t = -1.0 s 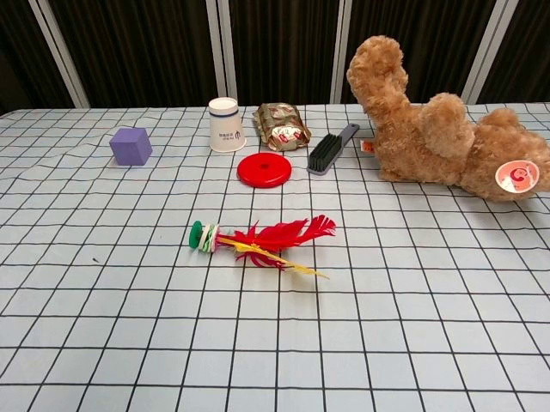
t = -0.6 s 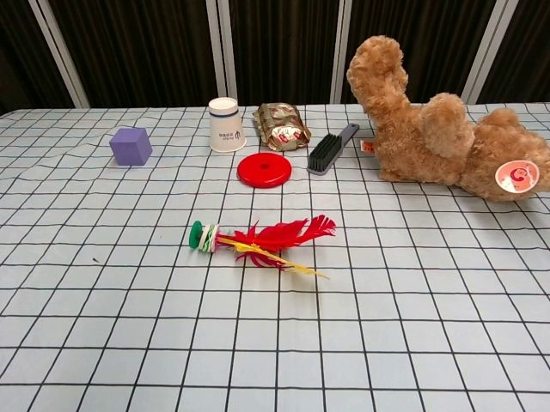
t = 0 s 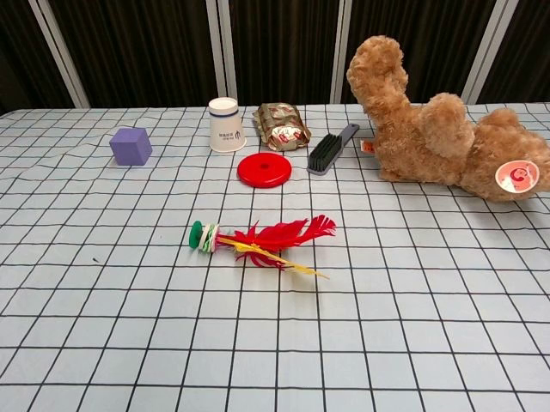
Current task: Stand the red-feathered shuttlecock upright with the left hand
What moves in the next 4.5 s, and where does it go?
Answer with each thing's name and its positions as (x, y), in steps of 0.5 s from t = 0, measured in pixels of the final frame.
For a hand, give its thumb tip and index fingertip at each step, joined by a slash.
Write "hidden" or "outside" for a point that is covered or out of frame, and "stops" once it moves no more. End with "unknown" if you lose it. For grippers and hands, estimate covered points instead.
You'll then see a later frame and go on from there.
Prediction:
red-feathered shuttlecock: (260, 242) (260, 242) (260, 242) (260, 242) (260, 242) (260, 242) (260, 231) (225, 191) (189, 184) (165, 184)
five-fingered robot hand: outside (108, 210)/(137, 162) (222, 245)/(244, 209) (260, 275)/(276, 245) (298, 282)/(307, 262) (314, 276)/(312, 271) (311, 248)/(308, 242) (247, 166)/(244, 155) (174, 165)/(170, 151) (152, 186)/(168, 81)

